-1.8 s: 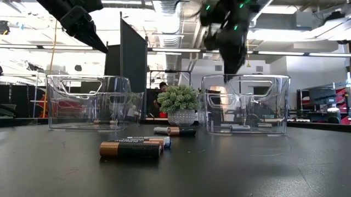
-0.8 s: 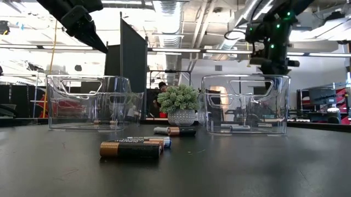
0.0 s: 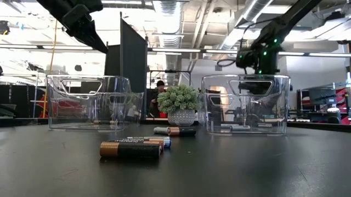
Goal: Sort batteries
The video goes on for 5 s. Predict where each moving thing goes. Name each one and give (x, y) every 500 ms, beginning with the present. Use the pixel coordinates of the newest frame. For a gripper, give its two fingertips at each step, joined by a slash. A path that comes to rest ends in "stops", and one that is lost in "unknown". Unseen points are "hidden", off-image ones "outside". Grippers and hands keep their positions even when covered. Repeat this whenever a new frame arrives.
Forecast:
black and copper battery: (273, 120) (273, 120) (273, 120) (273, 120) (273, 120) (270, 119) (267, 118) (264, 117) (260, 88) (240, 48) (181, 32)
right black gripper: (257, 115)/(265, 116) (258, 119)/(268, 120) (260, 121)/(269, 122) (262, 122)/(269, 123) (264, 122)/(268, 123) (264, 120)/(267, 121) (263, 118)/(267, 119) (263, 117)/(266, 117) (258, 88)/(261, 88) (239, 47)/(242, 49) (180, 31)/(182, 33)

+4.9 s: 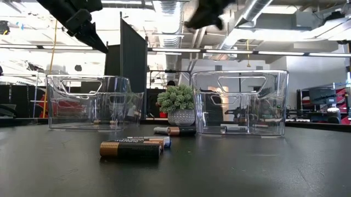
black and copper battery: (186, 26) (160, 54) (133, 83) (119, 101) (120, 104) (121, 104) (121, 106) (126, 122) stops
left black gripper: (106, 54)/(108, 51) (99, 50)/(101, 47) (92, 46)/(94, 43) (86, 45)/(89, 41) stops
right black gripper: (185, 25)/(188, 27) (158, 54)/(161, 55) (131, 82)/(134, 83) (117, 101)/(120, 102) (119, 103)/(122, 104) (119, 104)/(122, 105) (118, 104)/(123, 106) (118, 97)/(125, 99) (151, 64)/(158, 67) (192, 69)/(198, 71) (233, 73)/(239, 76)

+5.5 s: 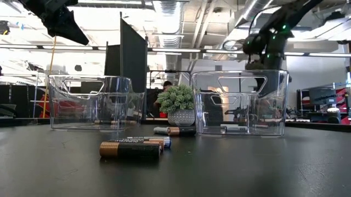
silver battery: (262, 126) (262, 126) hidden hidden hidden hidden hidden (269, 121) (268, 110) (267, 99) (263, 82)
black and copper battery: (182, 131) (182, 131) (178, 131) (174, 131) stops
right black gripper: (259, 99)/(267, 100) (258, 114)/(266, 115) (258, 118)/(266, 119) (258, 121)/(265, 122) (259, 122)/(265, 123) (261, 122)/(265, 123) (263, 122)/(267, 122) (266, 121)/(269, 121) (266, 109)/(269, 110) (265, 98)/(269, 99) (261, 81)/(265, 82)

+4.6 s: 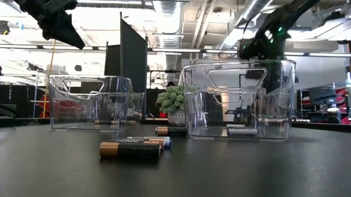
clear plastic bin: (239, 101) (239, 101) (239, 101) (239, 101) (240, 101) (243, 100) (243, 100) (243, 100) (243, 100) (244, 100) (247, 102)
silver battery: (267, 96) (262, 78) (234, 74) (220, 98) (225, 124) (227, 128) stops
right black gripper: (265, 96)/(269, 97) (261, 78)/(264, 78) (232, 75)/(235, 75) (218, 98)/(222, 98) (221, 125)/(226, 125) (222, 127)/(230, 127) (213, 85)/(223, 86) (257, 54)/(269, 55) (268, 76)/(281, 79) (270, 92)/(281, 94) (270, 102)/(274, 103)

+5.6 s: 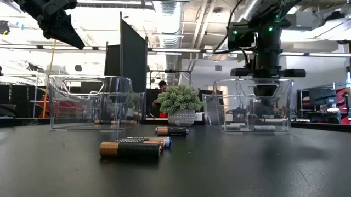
left black gripper: (82, 49)/(85, 46) (82, 49)/(85, 46) (82, 49)/(85, 46) (82, 49)/(85, 46) (82, 49)/(85, 46) (81, 54)/(86, 50) (80, 62)/(88, 57) (77, 82)/(83, 79) (75, 93)/(82, 91) (77, 96)/(85, 94) (79, 104)/(82, 103)

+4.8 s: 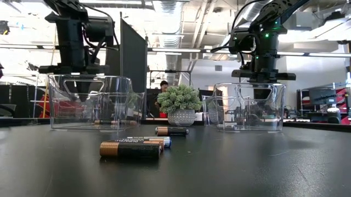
silver battery: (226, 126) (227, 126) (231, 127) (237, 127) (235, 127) stops
left black gripper: (80, 103)/(83, 102) (79, 105)/(81, 104) (81, 105)/(84, 104) (79, 104)/(82, 104) (78, 102)/(84, 102) (77, 101)/(86, 99) (80, 87)/(87, 85) (83, 64)/(89, 61) (85, 50)/(89, 44) (75, 40)/(78, 35) (59, 31)/(62, 29)
right black gripper: (261, 105)/(263, 105) (261, 105)/(263, 105) (262, 105)/(264, 105) (261, 104)/(264, 104) (259, 99)/(263, 100) (257, 95)/(261, 95) (257, 90)/(261, 90) (261, 75)/(265, 76) (244, 53)/(248, 56) (224, 37)/(227, 41) (223, 34)/(227, 39)

